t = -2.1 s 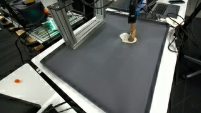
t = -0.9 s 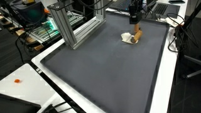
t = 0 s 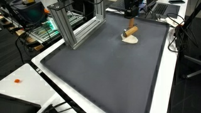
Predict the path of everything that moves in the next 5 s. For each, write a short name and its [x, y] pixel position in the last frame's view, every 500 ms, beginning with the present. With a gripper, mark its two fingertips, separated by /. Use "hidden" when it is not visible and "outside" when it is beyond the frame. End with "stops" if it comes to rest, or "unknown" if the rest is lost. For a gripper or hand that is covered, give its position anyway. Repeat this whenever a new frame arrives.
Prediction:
wooden dough roller: [131, 29] [127, 30] [129, 33] [130, 34] [128, 31] [126, 29] [124, 22] [123, 14] [120, 5] [111, 2] [103, 1]
black robot gripper: [128, 16]/[134, 14] [125, 18]/[132, 16] [126, 19]/[134, 18] [127, 20]/[135, 19] [125, 18]/[133, 17] [124, 17]/[132, 16] outside outside outside outside outside

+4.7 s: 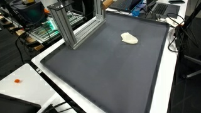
wooden dough roller: [107, 1] [99, 0] [96, 1] [94, 3] [94, 5] stops

